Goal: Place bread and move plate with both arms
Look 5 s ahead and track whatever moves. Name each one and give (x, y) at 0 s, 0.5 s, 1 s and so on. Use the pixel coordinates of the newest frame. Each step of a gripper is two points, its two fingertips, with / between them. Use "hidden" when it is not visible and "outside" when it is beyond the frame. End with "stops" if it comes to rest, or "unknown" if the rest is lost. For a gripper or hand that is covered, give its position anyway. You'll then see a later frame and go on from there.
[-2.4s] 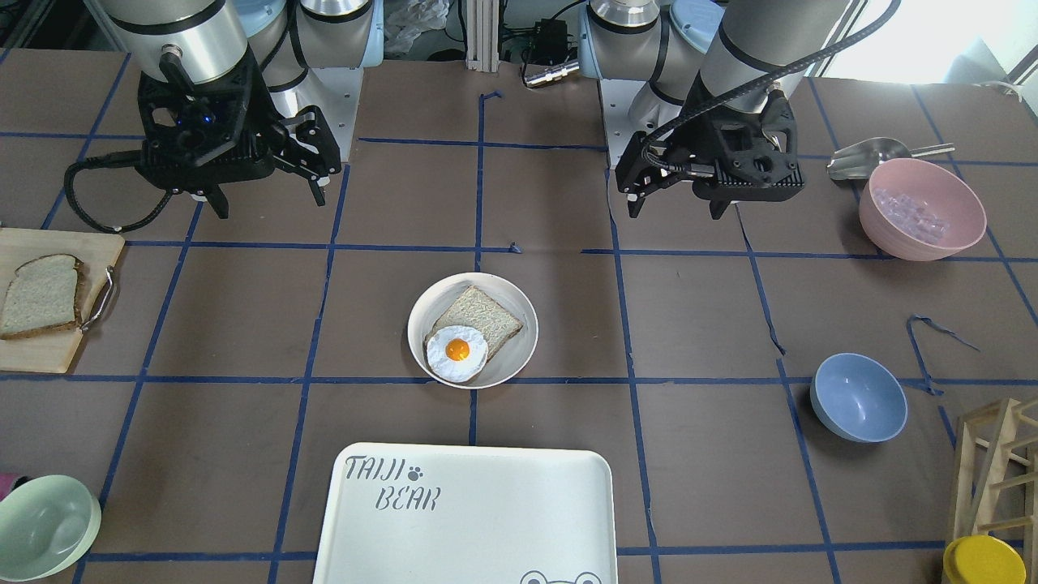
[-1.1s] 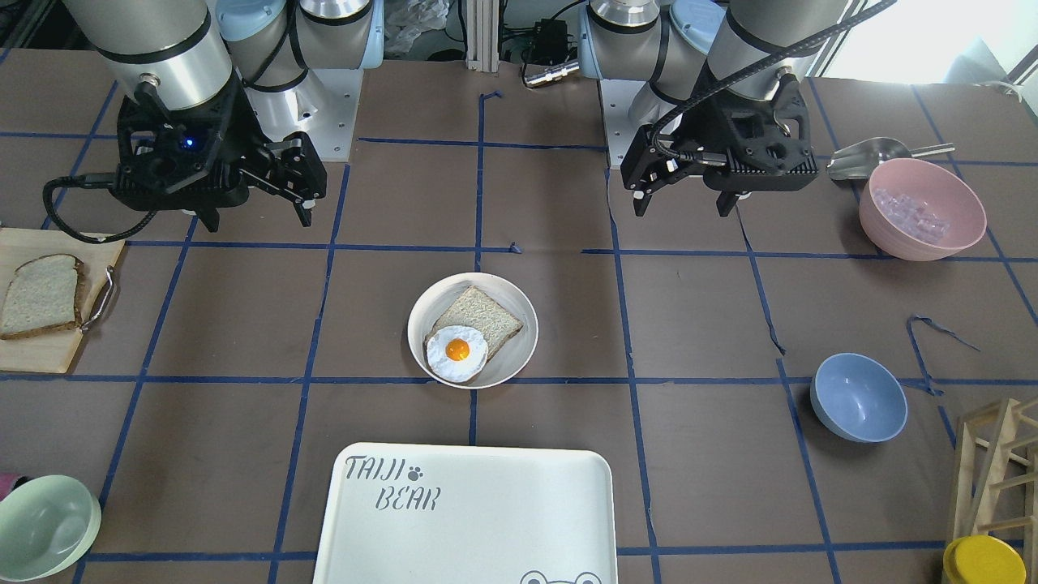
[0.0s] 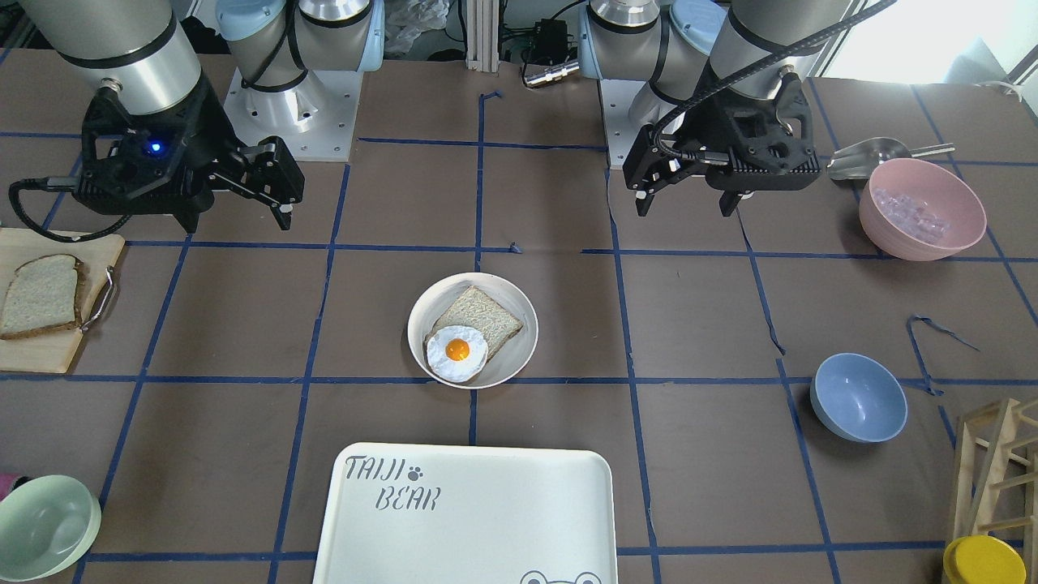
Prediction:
robot's right gripper: (285, 223)/(200, 226) (238, 235)/(151, 241) (98, 259)/(21, 268) (18, 288)/outside (20, 299)/outside (37, 298)/(1, 301) (38, 301)/(3, 304) (37, 302)/(16, 304) (32, 303)/(26, 303) (25, 302)/(22, 302) outside

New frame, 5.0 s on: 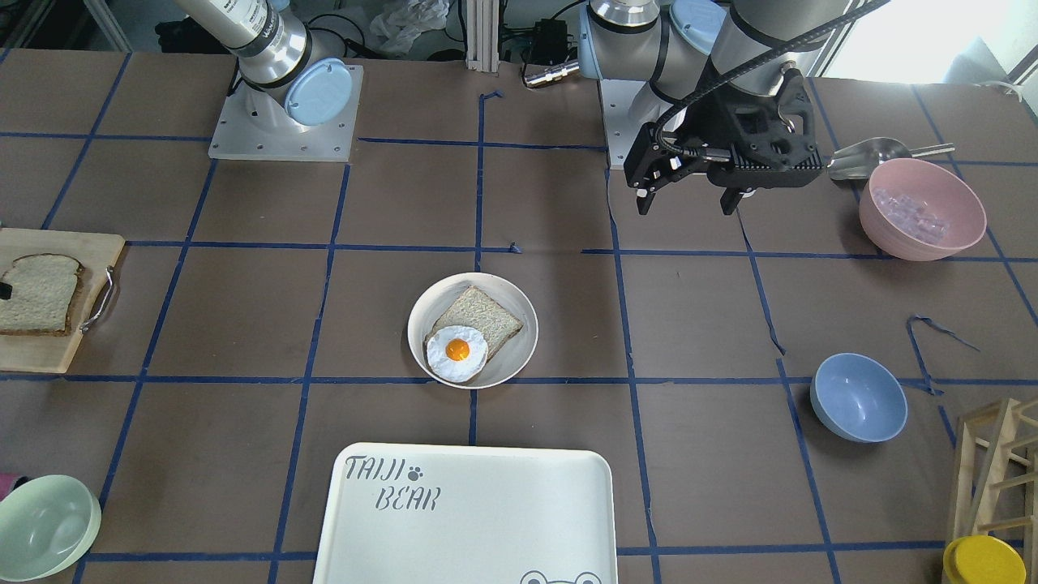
top bread slice: (37, 294) (82, 290) (129, 286) (283, 303) (437, 320) (475, 332) (475, 342) stops
robot's left gripper: (721, 206)/(645, 207) (721, 206)/(645, 207) (721, 206)/(645, 207) (722, 206)/(646, 207) (724, 207)/(648, 209) (731, 208)/(655, 210) (732, 211)/(656, 213) (732, 212)/(656, 214) (725, 222)/(650, 224) (710, 226)/(639, 231) (632, 251)/(574, 265)
robot's right gripper: (2, 291)/outside outside (164, 287)/(159, 288) (380, 302)/(375, 302) (451, 304)/(447, 304) (462, 301)/(461, 301) (460, 305)/(458, 305) (450, 309)/(424, 309) (372, 284)/(326, 287) (296, 232)/(217, 238) (291, 211)/(203, 218)

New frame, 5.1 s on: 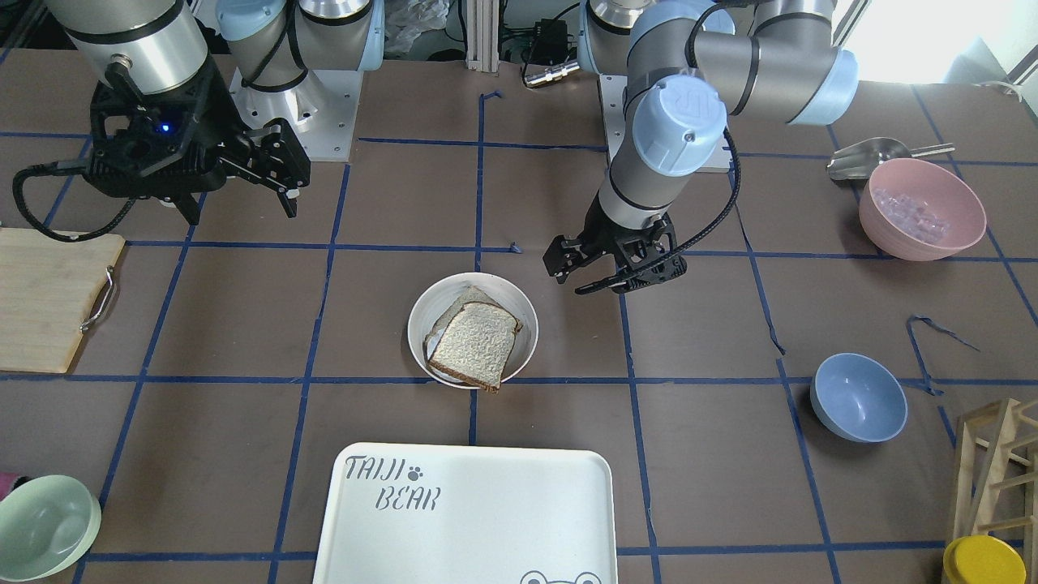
top bread slice: (475, 344) (475, 344) (475, 344) (476, 349) (479, 376) (481, 403) (485, 440) (488, 494) (492, 548) (493, 560) (493, 560)
white round plate: (472, 329) (472, 329) (472, 329) (472, 334) (474, 361) (476, 388) (477, 424) (479, 480) (480, 536) (480, 548) (480, 548)
bottom bread slice: (475, 323) (475, 323) (475, 323) (475, 327) (475, 354) (475, 381) (475, 418) (476, 475) (477, 531) (477, 543) (477, 543)
robot's left gripper: (617, 260)/(563, 276) (574, 293)/(530, 310) (554, 309)/(521, 322) (538, 319)/(532, 321) (537, 324)/(534, 325) (541, 362)/(539, 363) (548, 424)/(546, 425) (546, 503)/(544, 504) (548, 512)/(542, 517) (579, 464)/(536, 487) (631, 319)/(563, 326)

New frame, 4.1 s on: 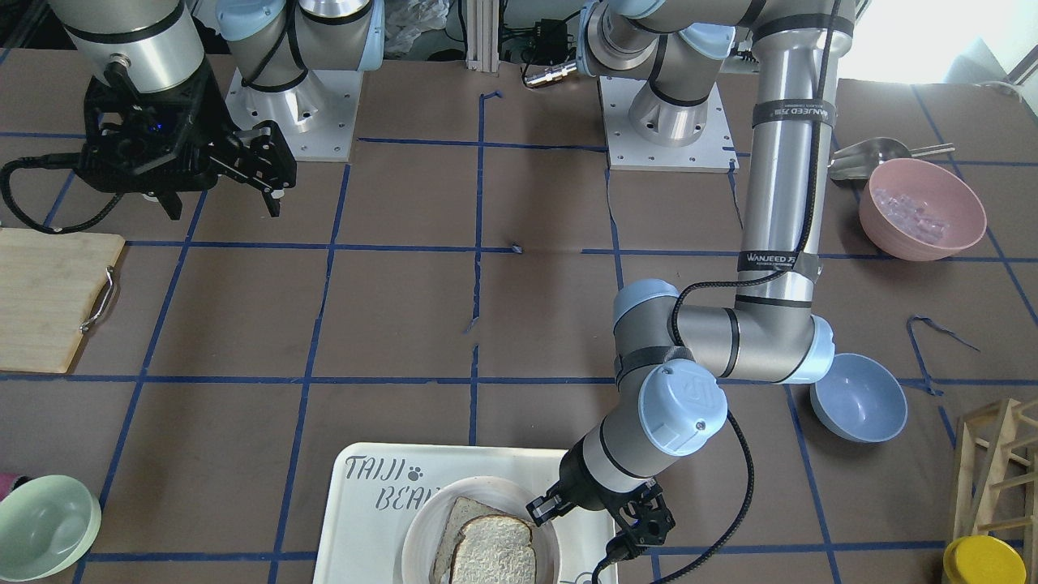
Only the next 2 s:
robot's left gripper: (552, 510)/(540, 518) (589, 435)/(538, 457) (646, 287)/(576, 291) (706, 209)/(631, 203) (723, 195)/(646, 189)

